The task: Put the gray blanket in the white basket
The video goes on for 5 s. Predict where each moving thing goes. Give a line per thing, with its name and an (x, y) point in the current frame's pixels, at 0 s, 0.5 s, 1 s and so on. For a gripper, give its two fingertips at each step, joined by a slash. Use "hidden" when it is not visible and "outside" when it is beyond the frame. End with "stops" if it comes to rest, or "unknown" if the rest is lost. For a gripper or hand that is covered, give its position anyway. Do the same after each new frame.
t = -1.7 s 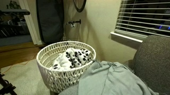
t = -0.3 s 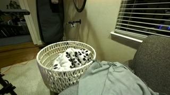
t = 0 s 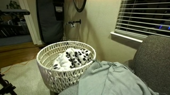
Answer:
black robot gripper: (60, 17)/(60, 20) (66, 30)/(66, 34) (70, 43)/(71, 49) (73, 52)/(74, 60) (74, 57)/(74, 66) (77, 63)/(77, 73) (80, 72)/(81, 83) (81, 78)/(82, 90) (81, 79)/(82, 90) (81, 76)/(83, 87) (84, 73)/(88, 85)

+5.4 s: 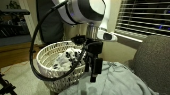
black robot gripper: (87, 72)/(93, 82) (90, 71)/(97, 80) (91, 72)/(100, 81) (92, 73)/(101, 82) (91, 74)/(101, 82) (92, 77)/(103, 86) (96, 80)/(107, 88) (100, 82)/(113, 91) (103, 84)/(117, 92) (103, 86)/(117, 94) (103, 88)/(116, 94)

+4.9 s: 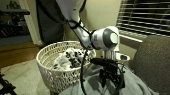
gray fringed blanket: (112, 82) (112, 82) (112, 82) (112, 82) (112, 82) (111, 81) (110, 79) (107, 77) (101, 74) (98, 72) (95, 70)
black robot gripper: (103, 87)/(117, 94) (105, 89)/(116, 94) (108, 92)/(113, 94) (110, 91)/(112, 94) (111, 80)/(113, 82) (106, 69)/(108, 71) (98, 60)/(99, 61) (90, 51)/(91, 52) (79, 46)/(81, 47) (73, 41)/(75, 42) (67, 37)/(68, 37)

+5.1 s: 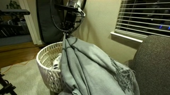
gray fringed blanket: (94, 70) (91, 68) (88, 66) (90, 72) stops
black robot gripper: (66, 36)/(67, 37) (62, 33)/(64, 34) (60, 30)/(62, 31) (57, 29)/(64, 31) (57, 29)/(67, 32) (66, 34)/(77, 36) (73, 39)/(85, 41) (79, 43)/(91, 46) (84, 48)/(96, 51) (89, 52)/(102, 56) (91, 53)/(104, 57)

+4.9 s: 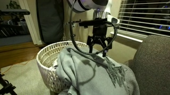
black robot gripper: (91, 53)/(104, 57) (91, 54)/(105, 58) (94, 57)/(108, 61) (96, 61)/(111, 67) (98, 64)/(110, 68) (102, 67)/(106, 68) (103, 64)/(106, 65) (97, 56)/(99, 56) (85, 49)/(87, 49) (79, 46)/(81, 47) (74, 44)/(75, 44)

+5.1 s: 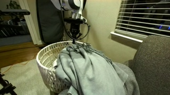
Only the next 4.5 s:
black robot gripper: (73, 44)/(74, 44) (70, 44)/(72, 44) (67, 43)/(71, 44) (69, 44)/(78, 45) (70, 46)/(83, 48) (71, 50)/(85, 51) (73, 54)/(88, 55) (76, 56)/(91, 58) (76, 58)/(91, 60) (75, 59)/(90, 61)

